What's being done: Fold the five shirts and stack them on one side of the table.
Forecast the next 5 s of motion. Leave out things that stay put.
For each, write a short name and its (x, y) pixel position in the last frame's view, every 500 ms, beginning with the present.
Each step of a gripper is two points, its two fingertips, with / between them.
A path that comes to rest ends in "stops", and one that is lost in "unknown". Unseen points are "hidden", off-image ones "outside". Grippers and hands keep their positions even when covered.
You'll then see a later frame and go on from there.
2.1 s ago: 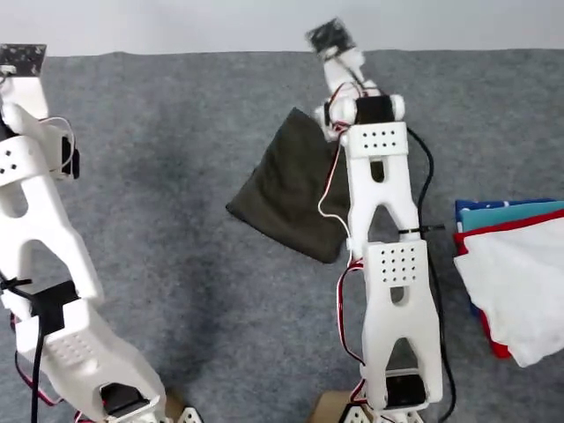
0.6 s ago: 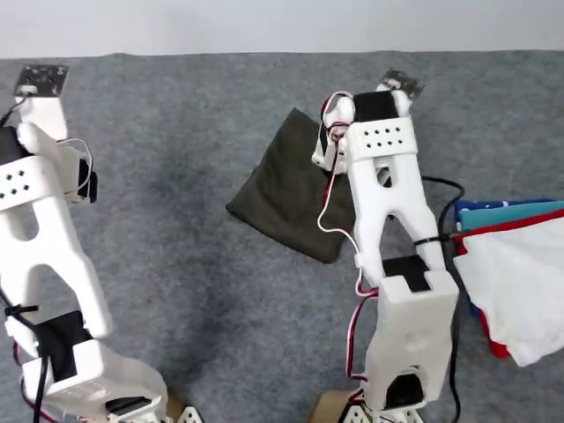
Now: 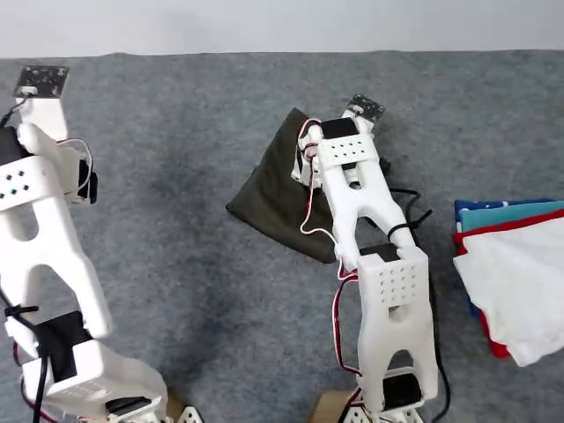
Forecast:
dark olive folded shirt: (310, 186) (310, 186) (310, 186) (310, 186) (317, 183) (336, 175) (354, 167) (389, 177) (436, 200) (482, 223) (508, 237)
left gripper: (87, 199)/(93, 198) (87, 199)/(93, 198) (87, 199)/(93, 198) (87, 199)/(93, 198) (87, 199)/(94, 199) (88, 200)/(94, 199) (88, 201)/(94, 200) (92, 200)/(99, 199) (99, 198)/(106, 198) (106, 196)/(113, 196) (109, 195)/(115, 196)
right gripper: (340, 193)/(310, 179) (330, 187)/(301, 173) (324, 183)/(303, 173) (318, 180)/(305, 173) (322, 172)/(313, 168) (341, 158)/(333, 153) (359, 144)/(352, 138) (399, 149)/(393, 143) (454, 167)/(447, 160) (509, 184)/(502, 177) (538, 195)/(532, 188)

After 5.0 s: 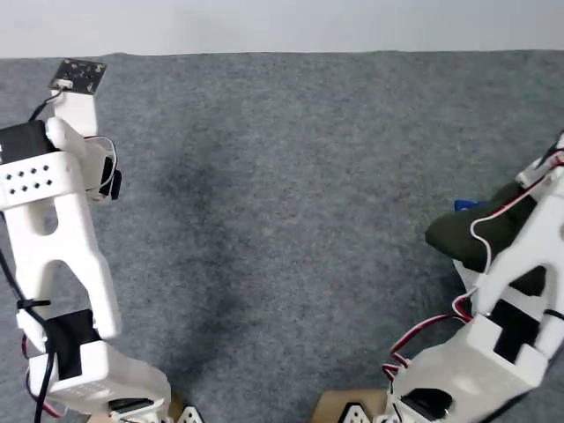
dark olive folded shirt: (508, 237) (525, 256) (542, 287) (542, 296) (542, 302) (538, 295) (532, 293) stops
left gripper: (109, 195)/(115, 196) (109, 195)/(115, 196) (109, 195)/(115, 196) (112, 202)/(118, 203) (114, 206)/(120, 208) (114, 206)/(120, 208) (114, 206)/(120, 208) (114, 206)/(120, 208) (114, 206)/(120, 208) (114, 206)/(120, 208) (128, 209)/(135, 210)
right gripper: (538, 195)/(532, 188) (561, 222)/(554, 215) outside outside (560, 269)/(549, 253) (541, 258)/(525, 238) (530, 249)/(513, 227) (540, 247)/(525, 226) (515, 260)/(500, 241) (532, 244)/(518, 226) (497, 255)/(485, 244)

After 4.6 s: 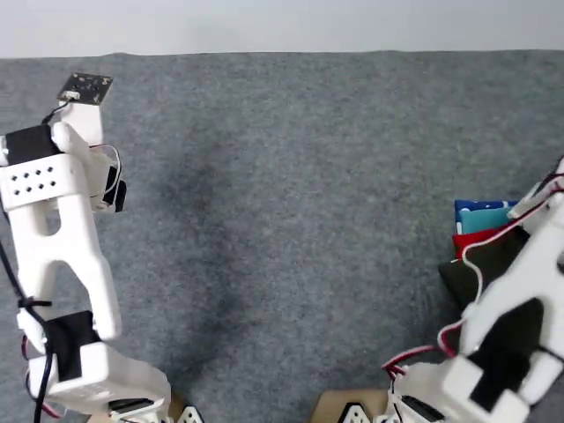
left gripper: (114, 206)/(120, 208) (132, 210)/(139, 211) (150, 213)/(157, 214) (166, 228)/(174, 230) (169, 244)/(177, 245) (169, 271)/(177, 273) (169, 287)/(177, 289) stops
right gripper: (538, 239)/(523, 222) (487, 259)/(475, 249) (436, 280)/(427, 276) (412, 274)/(404, 272) (401, 286)/(393, 286) (398, 297)/(389, 297) (397, 308)/(388, 308) stops

